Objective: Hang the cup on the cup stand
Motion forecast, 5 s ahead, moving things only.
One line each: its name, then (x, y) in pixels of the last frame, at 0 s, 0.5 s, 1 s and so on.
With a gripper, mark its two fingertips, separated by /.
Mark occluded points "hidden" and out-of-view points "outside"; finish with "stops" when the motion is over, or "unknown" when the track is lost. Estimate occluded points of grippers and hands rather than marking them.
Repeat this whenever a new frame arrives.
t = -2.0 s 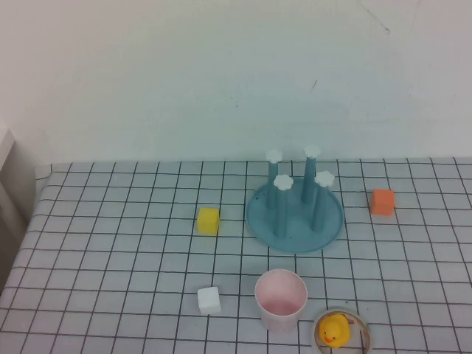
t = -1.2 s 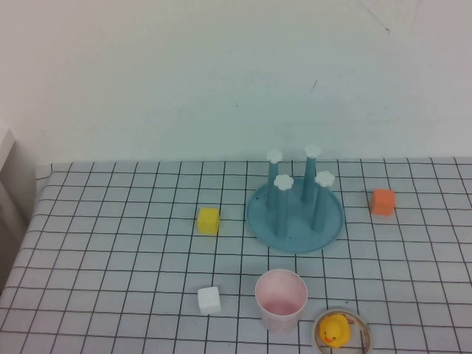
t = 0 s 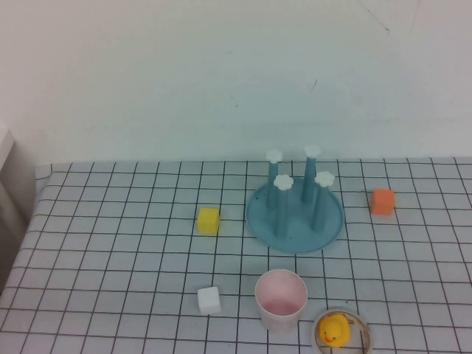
pink cup: (281, 300) (281, 300) (281, 300) (281, 300) (281, 300) (281, 300) (281, 300) (283, 300) (286, 269) (286, 212) (278, 193)
robot's left gripper: outside outside outside outside (38, 276)/(38, 276) (47, 252)/(47, 252) (49, 261)/(49, 261) (55, 261)/(55, 261) (70, 240)/(70, 240) (124, 218)/(125, 218) (149, 254)/(160, 210)
robot's right gripper: outside outside outside outside outside (418, 284)/(421, 280) (282, 275)/(293, 254) (293, 289)/(302, 270) (298, 270)/(298, 269) (308, 165)/(309, 164) (266, 178)/(267, 177)

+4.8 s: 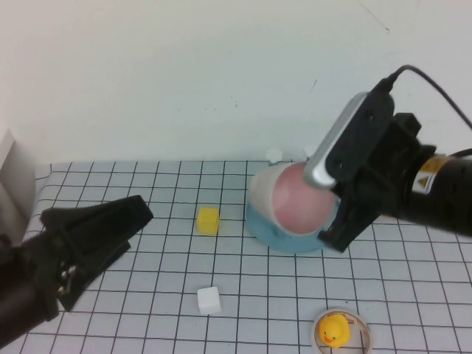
pink cup: (292, 198) (258, 186) (224, 174) (190, 161) (170, 170) (150, 178) (140, 183) (130, 180) (106, 86) (206, 70) (267, 111)
robot's left gripper: (122, 231)/(139, 204) (166, 270)/(175, 220) (163, 213)/(170, 160) (147, 197)/(152, 141) (137, 177)/(143, 121) (134, 175)/(143, 123) (133, 172)/(143, 125) (122, 164)/(137, 127) (79, 44)/(113, 24) (203, 30)/(236, 52) (276, 88)/(298, 111)
robot's right gripper: (312, 172)/(313, 170) (225, 166)/(226, 164) (226, 162)/(227, 160) (222, 136)/(223, 135) (187, 145)/(188, 144) (177, 158)/(179, 155) (166, 167)/(168, 164) (159, 193)/(176, 170) (193, 248)/(223, 204) (343, 311)/(344, 310) (357, 320)/(357, 320)

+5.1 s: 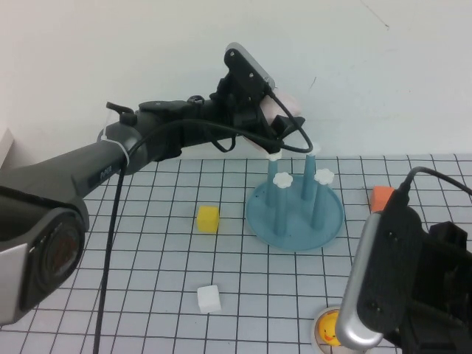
pink cup: (275, 121) (282, 117) (273, 139) (265, 131) (263, 129) (262, 127) (262, 120) (263, 107) (264, 93) (265, 79) (220, 34)
robot's left gripper: (276, 95)/(298, 118) (287, 93)/(306, 119) (279, 116)/(294, 143) (275, 104)/(286, 131) (271, 78)/(284, 105) (271, 103)/(282, 129) (271, 106)/(280, 131) (282, 80)/(291, 101) (284, 93)/(293, 110) (254, 77)/(264, 90) (252, 12)/(266, 32)
robot's right gripper: (357, 320)/(357, 320) (357, 322)/(357, 322) (358, 323)/(358, 323) (357, 326)/(357, 326) (351, 327)/(351, 327) (343, 341)/(343, 341) (388, 253)/(388, 253) (437, 229)/(437, 229) (443, 223)/(443, 223) (447, 207)/(447, 207) (448, 198)/(448, 198)

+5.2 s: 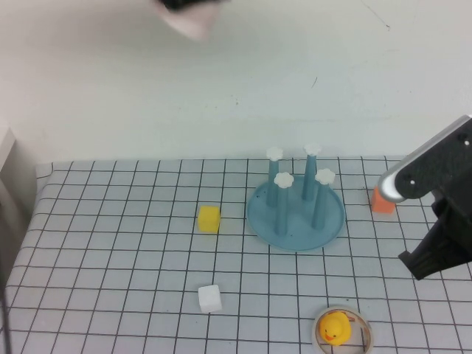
pink cup: (190, 7) hidden (94, 49) (182, 91) (270, 134) (300, 160) (297, 168) (299, 175) (286, 188) (274, 200) (278, 201)
robot's left gripper: outside outside (83, 4)/(140, 28) (272, 102)/(298, 136) (298, 105)/(319, 131) (303, 134)/(321, 155) (300, 145)/(318, 166) (302, 150)/(320, 174) (298, 112)/(320, 141) (208, 18)/(209, 20) outside
robot's right gripper: (441, 196)/(441, 196) (434, 184)/(434, 184) outside outside outside outside outside outside outside outside outside

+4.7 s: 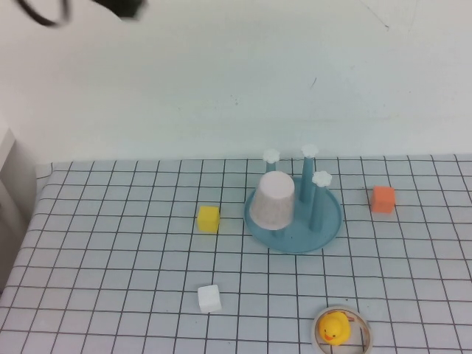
robot's left gripper: outside outside (5, 281)/(5, 282) (29, 318)/(29, 318) outside outside outside stops

